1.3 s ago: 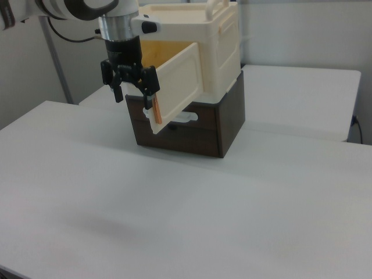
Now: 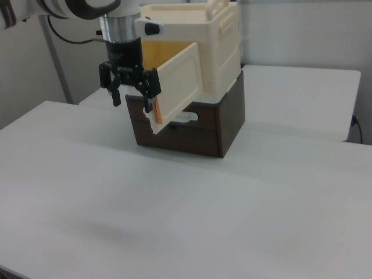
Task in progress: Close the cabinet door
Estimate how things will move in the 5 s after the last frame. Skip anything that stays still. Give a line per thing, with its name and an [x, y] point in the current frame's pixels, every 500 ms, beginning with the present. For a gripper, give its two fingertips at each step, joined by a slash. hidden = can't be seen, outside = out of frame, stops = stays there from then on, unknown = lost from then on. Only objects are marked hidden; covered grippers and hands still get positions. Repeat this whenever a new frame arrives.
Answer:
cream cabinet door with orange handle: [175, 85] [175, 85] [174, 85] [172, 85] [170, 84] [163, 78] [159, 73] [162, 67] [164, 65] stops
gripper: [149, 111]/[120, 106] [141, 120]/[123, 118] [158, 116]/[150, 117] [188, 106]/[181, 108] [172, 102]/[166, 104] [155, 89]/[149, 91] [138, 78]/[133, 79] [136, 71]/[131, 71] [138, 74]/[131, 74] [128, 100]/[111, 97] [137, 107]/[113, 100]

